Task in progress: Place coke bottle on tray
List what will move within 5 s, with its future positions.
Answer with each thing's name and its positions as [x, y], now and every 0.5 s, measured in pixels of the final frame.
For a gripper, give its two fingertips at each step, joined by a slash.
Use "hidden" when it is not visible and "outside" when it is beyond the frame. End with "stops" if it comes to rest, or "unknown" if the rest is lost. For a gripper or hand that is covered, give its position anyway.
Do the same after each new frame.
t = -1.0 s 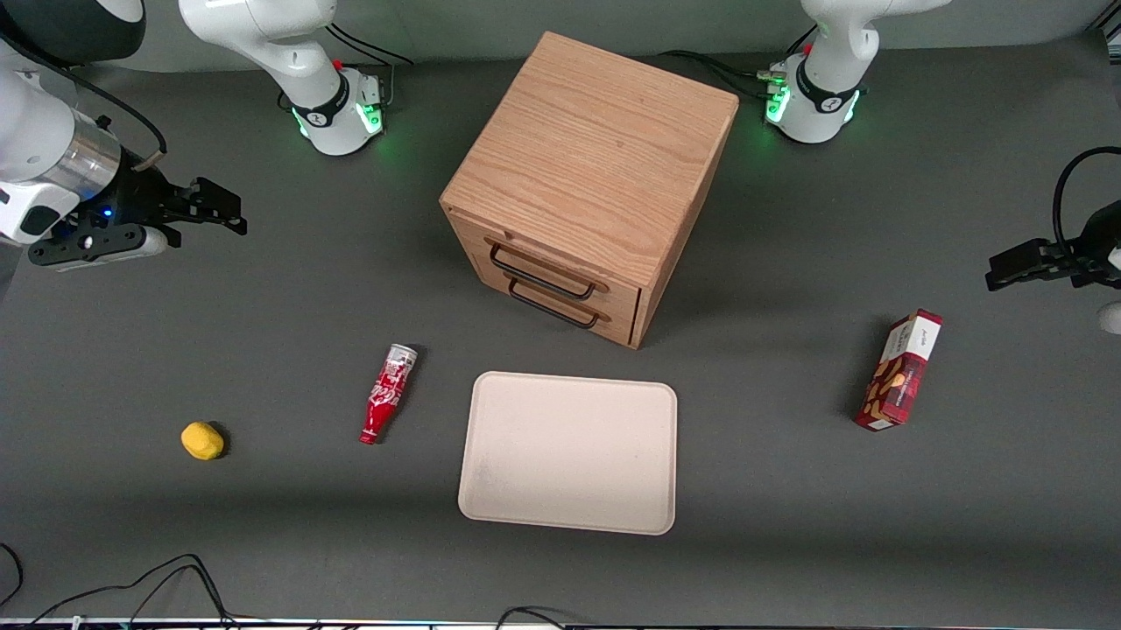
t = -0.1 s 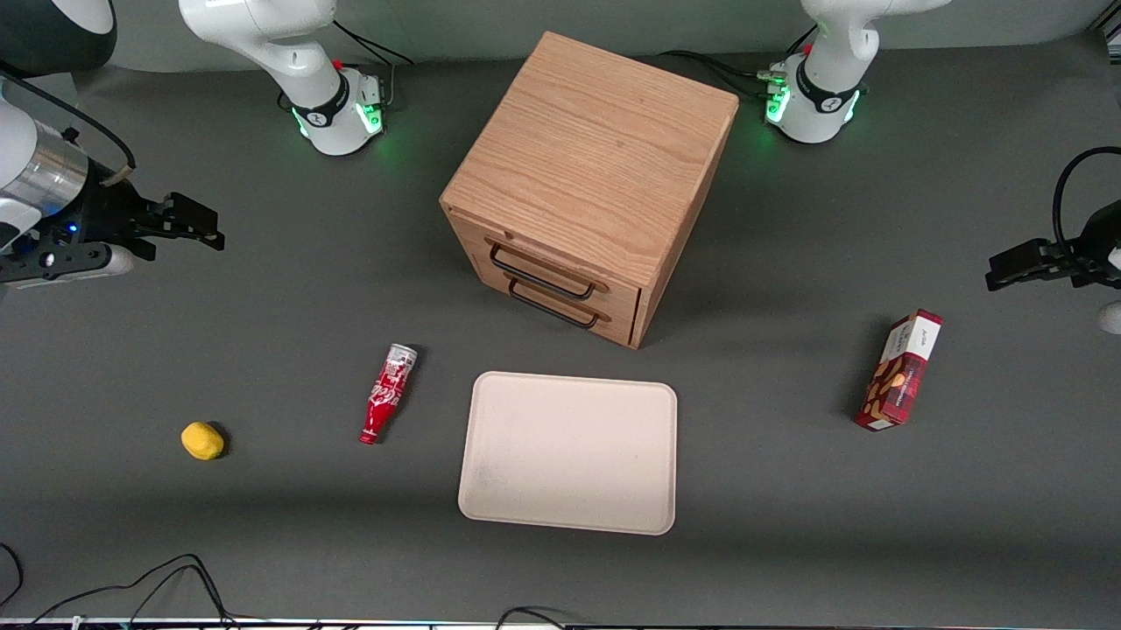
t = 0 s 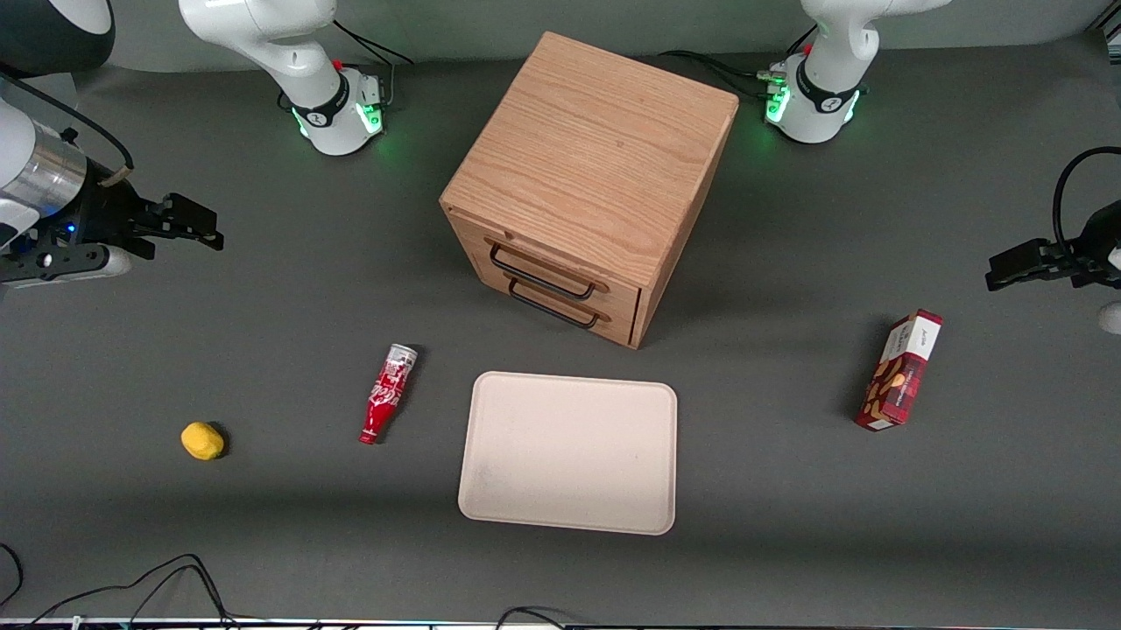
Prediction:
red coke bottle: [389, 392] [389, 392] [389, 392] [389, 392] [389, 392] [389, 392] [389, 392] [392, 394] [384, 391] [347, 378] [310, 365]
gripper: [157, 253]/[219, 245] [212, 291]/[269, 299] [309, 341]/[359, 353] [356, 374]/[399, 387] [370, 376]/[411, 391] [376, 376]/[417, 390] [377, 377]/[415, 390] [386, 380]/[409, 388] [385, 381]/[408, 389] [333, 351]/[360, 362] [265, 307]/[297, 319]

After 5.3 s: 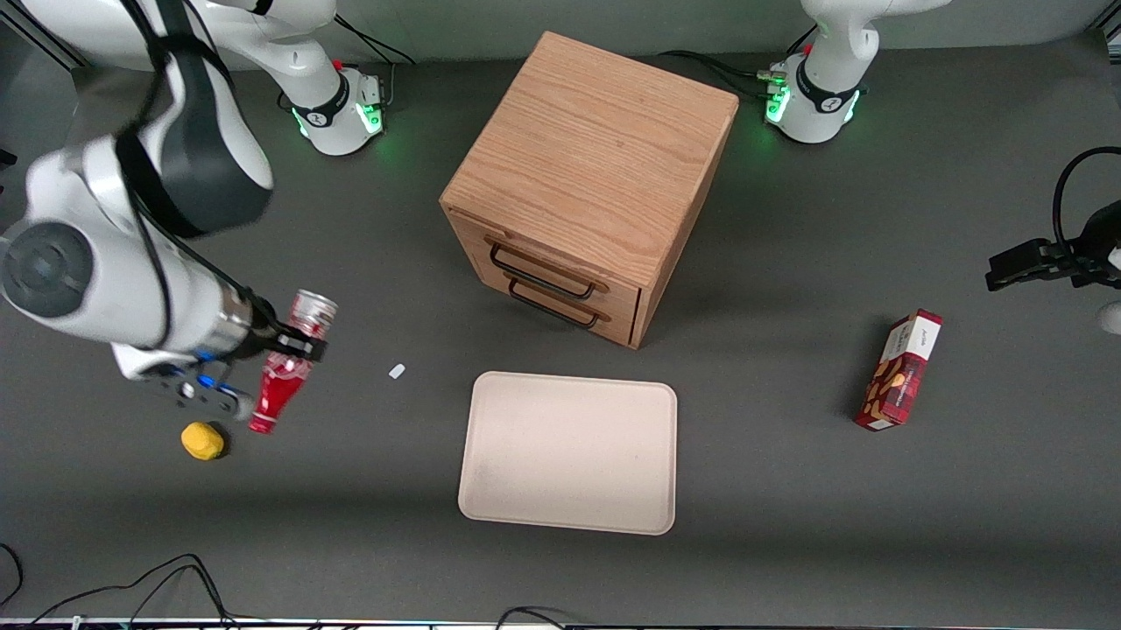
red coke bottle: [291, 359] [392, 419] [458, 447] [483, 450] [489, 448] [493, 448] [499, 449] stops
gripper: [283, 335]/[315, 346] [394, 412]/[424, 420] [459, 433]/[487, 438] [471, 437]/[498, 440] [475, 433]/[504, 436] [465, 433]/[512, 438] [465, 434]/[512, 438] [463, 437]/[510, 442] [459, 435]/[507, 440] [412, 404]/[466, 412] [301, 319]/[361, 326]

